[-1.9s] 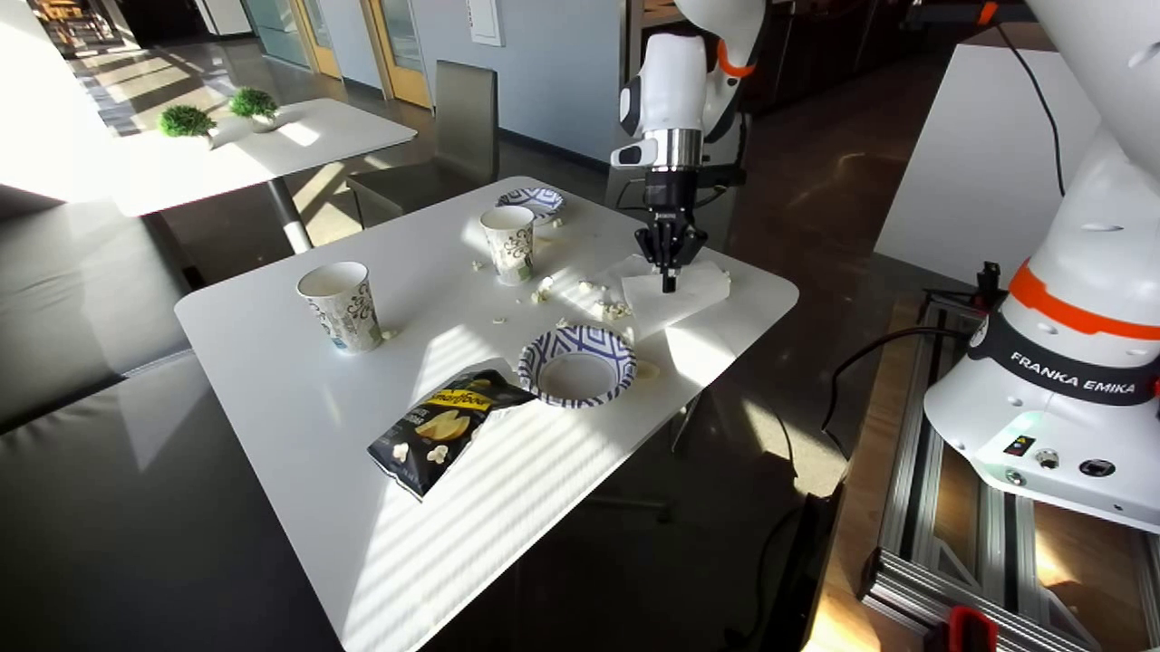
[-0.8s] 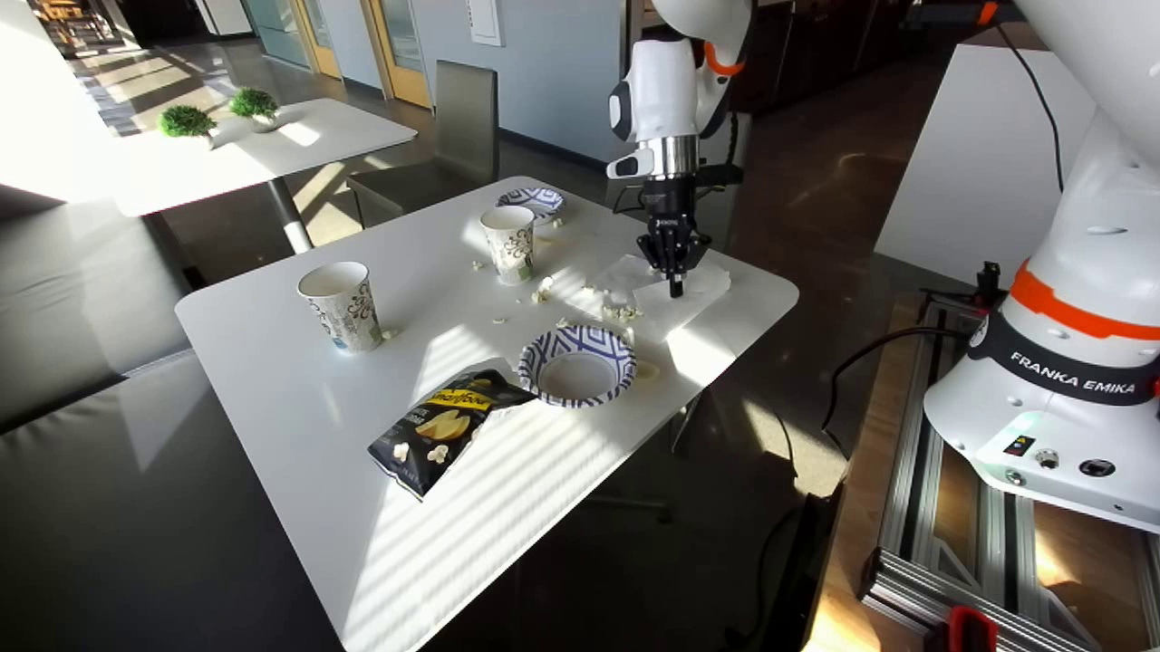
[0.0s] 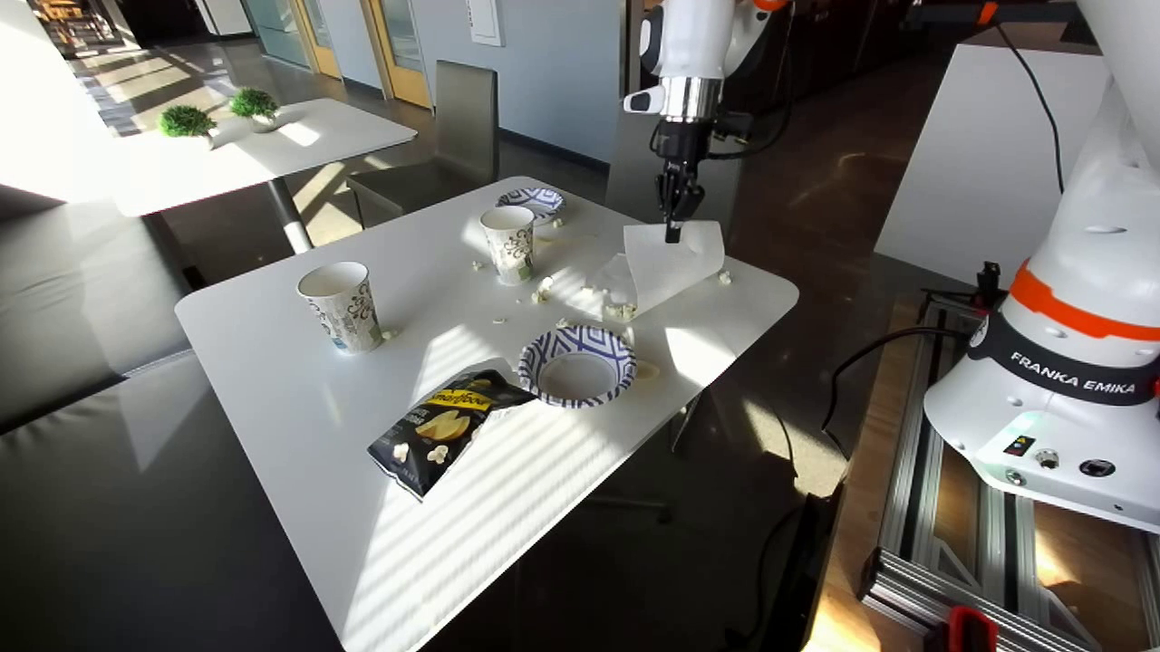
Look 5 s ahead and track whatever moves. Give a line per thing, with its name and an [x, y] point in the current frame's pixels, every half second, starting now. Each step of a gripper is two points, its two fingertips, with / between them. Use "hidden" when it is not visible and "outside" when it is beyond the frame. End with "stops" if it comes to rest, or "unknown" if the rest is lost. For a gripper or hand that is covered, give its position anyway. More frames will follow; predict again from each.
white paper napkin: [667, 264] [643, 267] [609, 277] [606, 283] [620, 286] [638, 290] stops
gripper: [673, 243]/[673, 243] [633, 255]/[633, 256] [587, 262]/[588, 263] [585, 277]/[585, 277] [603, 281]/[604, 281] [623, 285]/[623, 285] [625, 284]/[625, 284] [627, 284]/[627, 284] stops

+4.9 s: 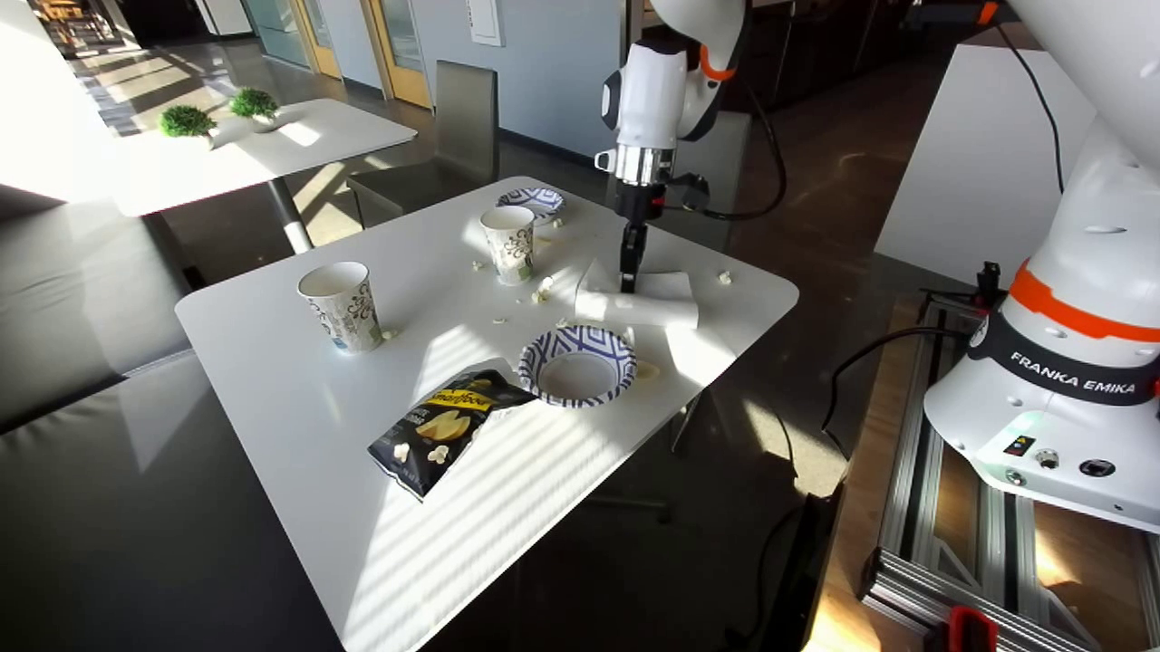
gripper: [631, 288]/[629, 292] [636, 284]/[634, 293] [639, 281]/[638, 289] [646, 275]/[644, 287] [648, 271]/[646, 283] [653, 265]/[650, 279] [661, 265]/[658, 278] [656, 265]/[654, 279] [653, 268]/[653, 280] [648, 277]/[650, 288] [642, 296]/[643, 301]

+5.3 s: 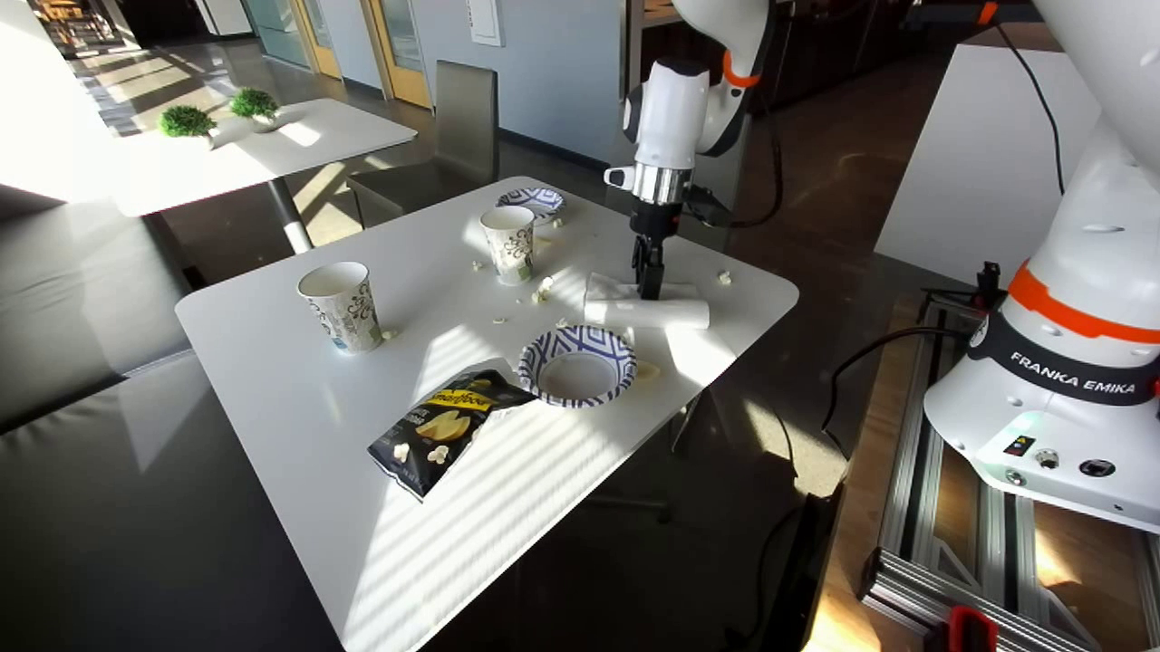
white paper napkin: [645, 304] [646, 302] [651, 293] [650, 271] [649, 249] [647, 228] [640, 211] [643, 219] [643, 221] [641, 220] [627, 213]
gripper: [641, 301]/[642, 305] [641, 304]/[641, 304] [649, 290]/[649, 290] [653, 264]/[653, 264] [656, 243]/[656, 243] [649, 218]/[649, 218] [643, 200]/[643, 200] [643, 211]/[643, 211] [643, 210]/[643, 210] [643, 210]/[643, 210] [631, 203]/[631, 203]

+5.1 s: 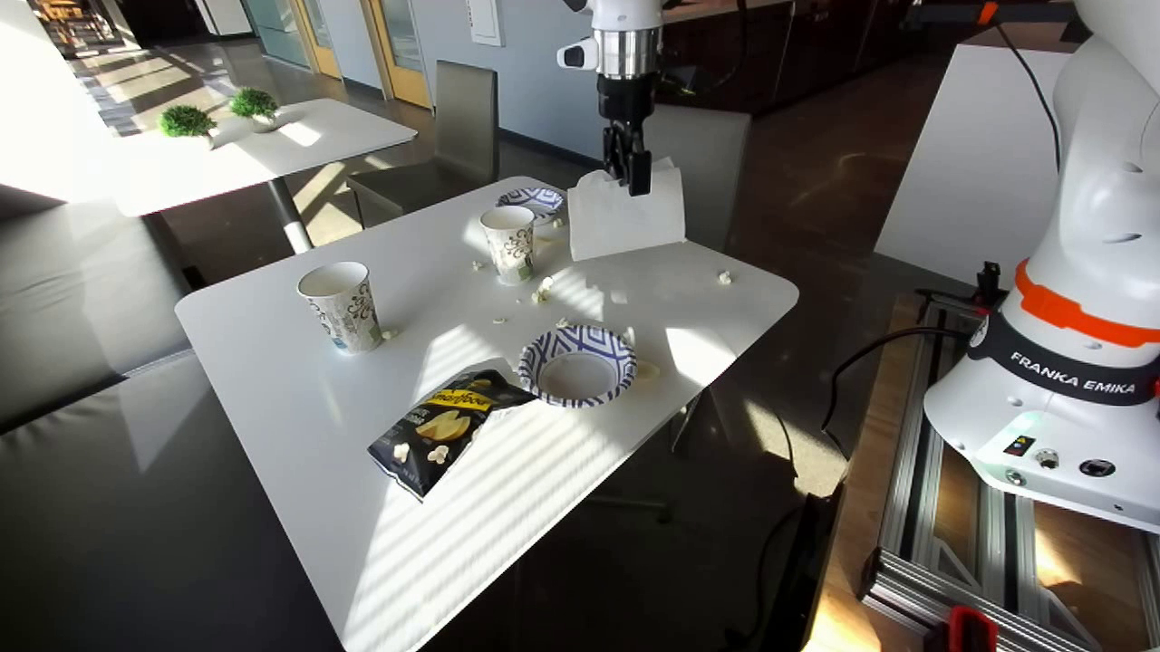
white paper napkin: [625, 212] [606, 200] [591, 192] [572, 193] [556, 185] [533, 157] [516, 145] [505, 143] [494, 141] [483, 136] [473, 136]
gripper: [627, 201]/[627, 201] [606, 188]/[606, 188] [592, 179]/[592, 179] [573, 182]/[573, 182] [561, 172]/[561, 172] [542, 148]/[542, 148] [511, 123]/[511, 123] [510, 127]/[510, 127] [503, 129]/[503, 129] [491, 125]/[491, 125] [482, 127]/[482, 127]

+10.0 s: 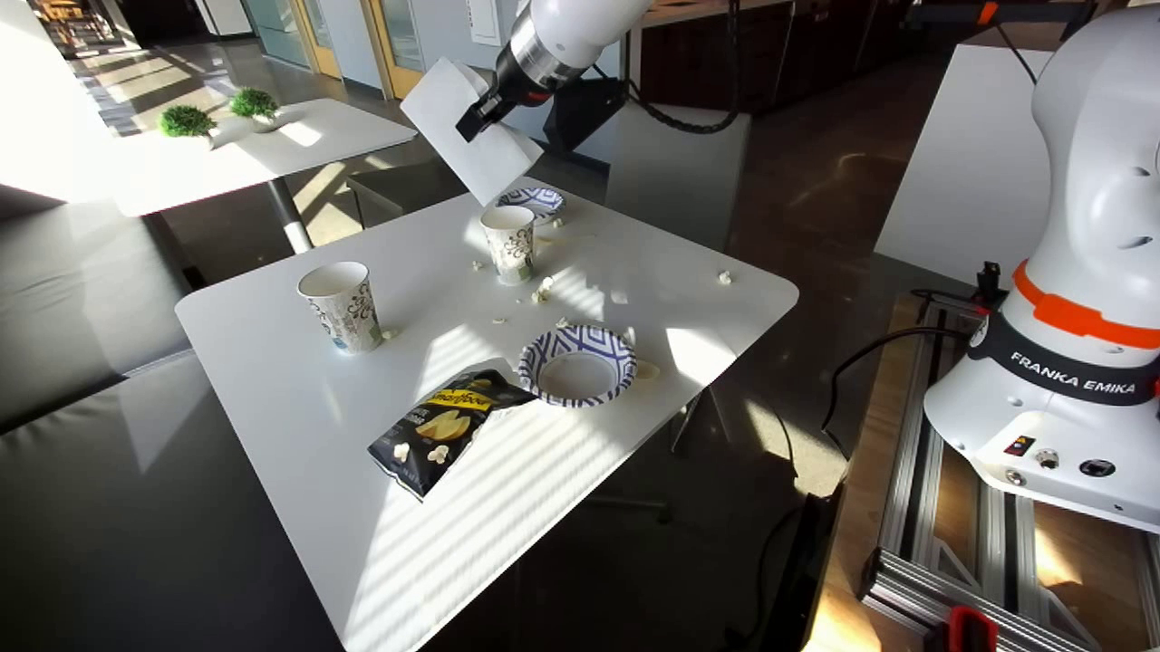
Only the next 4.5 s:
white paper napkin: [469, 132] [475, 129] [452, 121] [470, 121] [483, 122] [504, 121] [555, 153] [597, 194] [618, 209] [620, 207]
gripper: [481, 126]/[481, 126] [485, 125]/[485, 125] [470, 115]/[470, 115] [488, 119]/[488, 119] [494, 118]/[494, 118] [516, 107]/[516, 107] [559, 140]/[559, 140] [629, 212]/[629, 212] [617, 193]/[617, 193] [624, 192]/[624, 192]

